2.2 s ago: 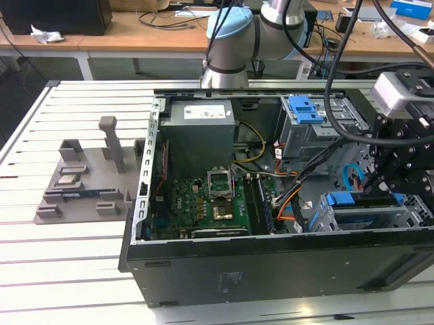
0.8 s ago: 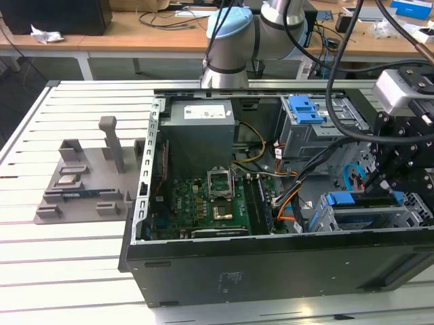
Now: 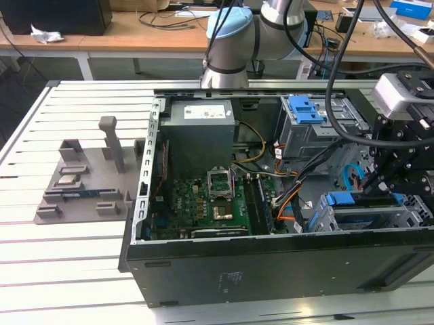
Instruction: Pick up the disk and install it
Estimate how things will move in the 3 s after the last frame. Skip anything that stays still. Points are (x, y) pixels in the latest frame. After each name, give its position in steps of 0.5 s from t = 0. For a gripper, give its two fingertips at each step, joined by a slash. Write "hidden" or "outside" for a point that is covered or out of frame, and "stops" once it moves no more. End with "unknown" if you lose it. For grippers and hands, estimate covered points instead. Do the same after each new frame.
black robot gripper: (363, 193)/(371, 194) (362, 194)/(371, 195) (362, 195)/(371, 196) (362, 194)/(372, 196) (366, 185)/(378, 189) (370, 175)/(382, 179) (372, 167)/(385, 171)

